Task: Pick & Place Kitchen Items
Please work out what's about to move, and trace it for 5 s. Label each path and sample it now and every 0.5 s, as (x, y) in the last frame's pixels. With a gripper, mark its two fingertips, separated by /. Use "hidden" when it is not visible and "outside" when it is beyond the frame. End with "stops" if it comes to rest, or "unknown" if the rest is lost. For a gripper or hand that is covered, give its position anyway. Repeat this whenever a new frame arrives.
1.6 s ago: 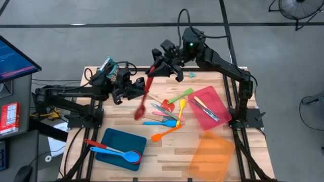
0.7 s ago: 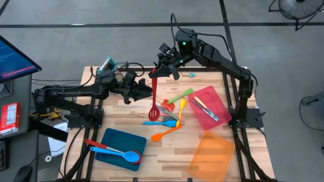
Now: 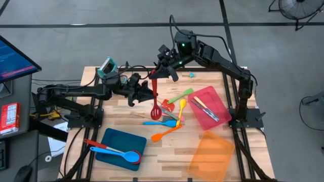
red slotted spoon: (155, 99) (156, 97) (155, 96) (149, 92) (142, 89) (136, 104) (132, 122) (131, 130) (131, 135) (133, 138) (134, 139)
robot's left gripper: (158, 94)/(157, 95) (157, 94)/(157, 94) (157, 92)/(157, 92) (155, 87)/(154, 88) (142, 85)/(142, 85) (135, 98)/(135, 98) (133, 117)/(133, 117) (130, 128)/(130, 128) (132, 131)/(132, 131) (134, 133)/(134, 134) (135, 134)/(135, 135)
robot's right gripper: (149, 78)/(149, 77) (149, 77)/(147, 75) (156, 73)/(152, 67) (179, 65)/(175, 56) (226, 55)/(225, 45) (238, 59)/(240, 48) (237, 61)/(238, 50) (234, 62)/(236, 51) (229, 63)/(231, 52) stops

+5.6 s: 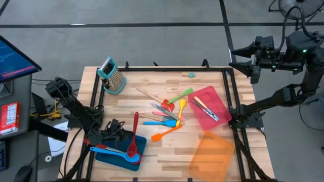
red slotted spoon: (134, 139) (134, 141) (133, 143) (134, 139) (135, 135) (136, 133) stops
robot's left gripper: (135, 134)/(135, 134) (135, 137)/(135, 138) (135, 139)/(135, 140) (134, 138)/(134, 141) (132, 133)/(131, 135) (134, 106)/(133, 108) (144, 100)/(145, 102) (152, 105)/(154, 108) (149, 109)/(153, 114) (147, 115)/(151, 119) (146, 118)/(149, 121)
robot's right gripper: (228, 63)/(230, 53) (228, 63)/(230, 52) (228, 63)/(230, 52) (228, 63)/(230, 52) (228, 63)/(230, 52) (208, 70)/(212, 59) (213, 66)/(217, 56) (218, 67)/(222, 58) stops

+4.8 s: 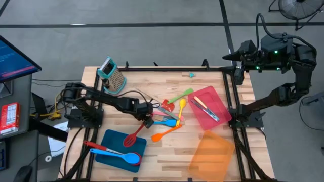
red slotted spoon: (136, 133) (134, 130) (131, 130) (128, 131) (124, 132) (127, 136) (129, 130) (127, 114) (126, 105) (130, 98) (135, 93)
robot's left gripper: (146, 117)/(150, 121) (147, 118)/(148, 119) (146, 102)/(148, 102) (134, 109)/(135, 109) (129, 112)/(129, 113) (134, 121)/(134, 122) (130, 112)/(131, 113) (122, 90)/(123, 90) (118, 82)/(118, 81) (126, 77)/(126, 76) (129, 67)/(129, 66)
robot's right gripper: (218, 68)/(222, 58) (218, 69)/(222, 59) (218, 69)/(222, 59) (218, 69)/(222, 58) (217, 69)/(221, 59) (216, 68)/(220, 59) (177, 75)/(180, 66) (146, 96)/(148, 88) (139, 102)/(141, 93) (139, 99)/(139, 89) (145, 89)/(145, 82)

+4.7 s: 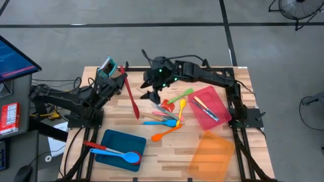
red slotted spoon: (131, 96) (138, 90) (145, 85) (151, 82) (154, 81) (153, 80) (162, 77) (170, 73) (149, 102) (129, 137) (130, 145)
red ladle with metal shaft: (116, 152) (116, 152) (116, 152) (116, 152) (116, 152) (116, 152) (116, 152) (116, 152) (116, 152) (116, 152) (121, 148)
robot's left gripper: (126, 73)/(126, 72) (132, 63)/(132, 63) (145, 60)/(144, 60) (151, 59)/(151, 59) (155, 59)/(155, 59) (156, 60)/(155, 60) (157, 61)/(154, 62) (149, 63)/(147, 65) (95, 49)/(95, 49) (83, 51)/(83, 51) (83, 51)/(83, 51)
robot's right gripper: (140, 97)/(141, 87) (148, 83)/(148, 76) (150, 78)/(150, 72) (151, 82)/(151, 75) (152, 82)/(152, 78) (152, 80)/(152, 79) (154, 76)/(154, 75) (171, 72)/(171, 71) (148, 102)/(148, 101) (127, 137)/(127, 136) (127, 147)/(127, 146)

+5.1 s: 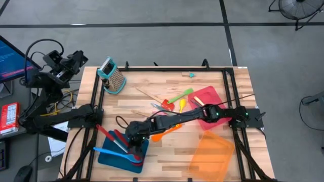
red slotted spoon: (130, 146) (132, 143) (133, 141) (133, 140) (132, 141) (130, 144) (129, 147) (129, 147) (129, 147) (129, 147) (126, 149)
red ladle with metal shaft: (122, 147) (125, 147) (127, 145) (127, 145) (128, 145) (128, 146) (129, 146) (129, 146) (129, 146) (129, 146) (127, 149)
robot's left gripper: (84, 51)/(84, 51) (84, 50)/(84, 50) (84, 50)/(84, 50) (84, 50)/(84, 50) (84, 50)/(84, 50) (84, 50)/(84, 50) (92, 55)/(91, 55) (124, 89)/(124, 89) (142, 118)/(142, 118) (157, 130)/(157, 130) (152, 139)/(152, 139)
robot's right gripper: (127, 146)/(128, 145) (130, 143)/(130, 142) (130, 141)/(130, 140) (132, 140)/(133, 139) (133, 143)/(133, 142) (132, 143)/(132, 140) (135, 147)/(135, 139) (172, 113)/(173, 108) (200, 88)/(200, 88) (196, 94)/(196, 94) (197, 102)/(197, 102)

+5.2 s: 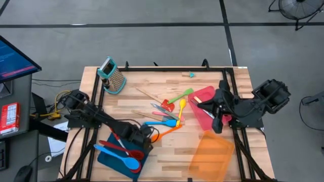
small blue spatula: (162, 123) (162, 123) (162, 123) (162, 123) (162, 123) (162, 123) (162, 123) (162, 113) (162, 103) (159, 93) (144, 81)
robot's left gripper: (147, 141)/(147, 141) (151, 127)/(151, 127) (166, 115)/(166, 120) (166, 118)/(167, 126) (161, 118)/(161, 125) (158, 118)/(159, 126) (158, 119)/(158, 125) (158, 120)/(158, 121) (160, 115)/(160, 115) (149, 96)/(149, 96) (126, 80)/(126, 80)
robot's right gripper: (198, 104)/(198, 104) (200, 111)/(200, 111) (206, 112)/(206, 110) (212, 109)/(213, 104) (214, 111)/(214, 106) (211, 106)/(212, 101) (211, 106)/(212, 101) (211, 106)/(212, 101) (211, 105)/(212, 100) (209, 96)/(211, 91) (192, 87)/(197, 77)

